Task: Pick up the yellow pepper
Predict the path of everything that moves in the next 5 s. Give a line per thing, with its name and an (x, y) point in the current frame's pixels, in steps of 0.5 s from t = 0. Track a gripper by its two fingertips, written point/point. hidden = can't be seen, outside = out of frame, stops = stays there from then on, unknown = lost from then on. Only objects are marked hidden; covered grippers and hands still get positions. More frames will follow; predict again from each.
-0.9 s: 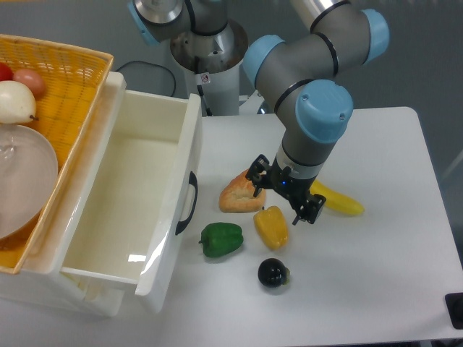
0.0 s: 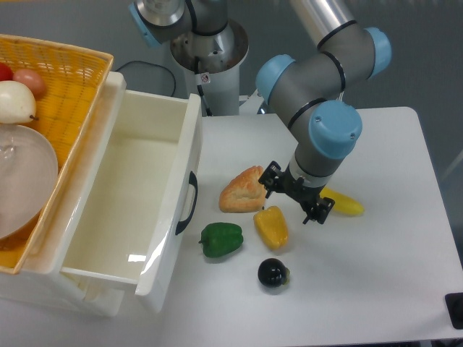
yellow bell pepper: (271, 228) (271, 228) (271, 228) (271, 228) (271, 228) (271, 228) (271, 228) (275, 229) (280, 230) (277, 228) (270, 217)
gripper: (300, 222)/(266, 198) (315, 217)/(277, 206) (308, 221)/(270, 215) (305, 220)/(268, 218) (303, 224)/(266, 225) (294, 230)/(257, 232) (296, 229)/(259, 231) (285, 233)/(263, 233) (288, 235)/(274, 235) (285, 233)/(271, 228) (277, 224)/(265, 216)

